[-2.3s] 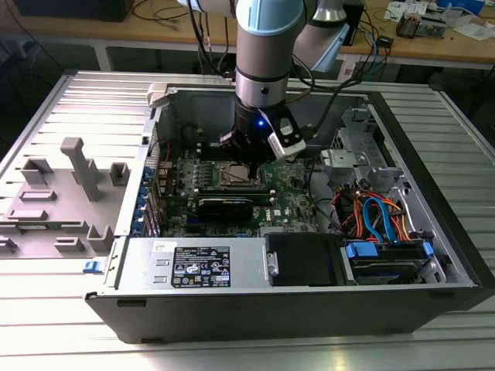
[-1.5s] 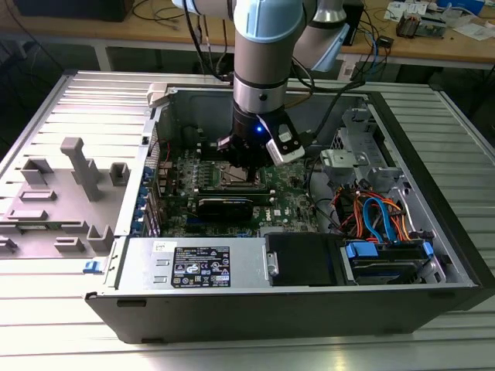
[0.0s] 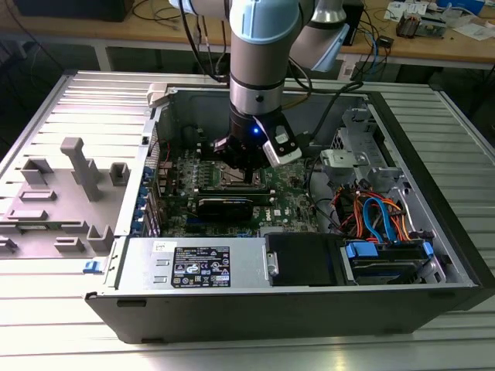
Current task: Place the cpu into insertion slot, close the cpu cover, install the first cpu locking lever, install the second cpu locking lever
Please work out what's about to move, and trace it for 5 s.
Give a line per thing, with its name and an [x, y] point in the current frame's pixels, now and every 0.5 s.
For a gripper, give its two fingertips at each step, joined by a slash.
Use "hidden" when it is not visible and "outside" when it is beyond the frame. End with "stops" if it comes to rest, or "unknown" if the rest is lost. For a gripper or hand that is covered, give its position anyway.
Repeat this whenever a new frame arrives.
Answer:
gripper: [248, 179]/[248, 179] [247, 182]/[247, 182] [247, 183]/[246, 183] [247, 183]/[246, 183] [247, 183]/[246, 183] [247, 183]/[246, 183] [246, 178]/[246, 178] [241, 179]/[241, 179] [235, 180]/[235, 180] [231, 180]/[231, 180] [226, 179]/[226, 179]

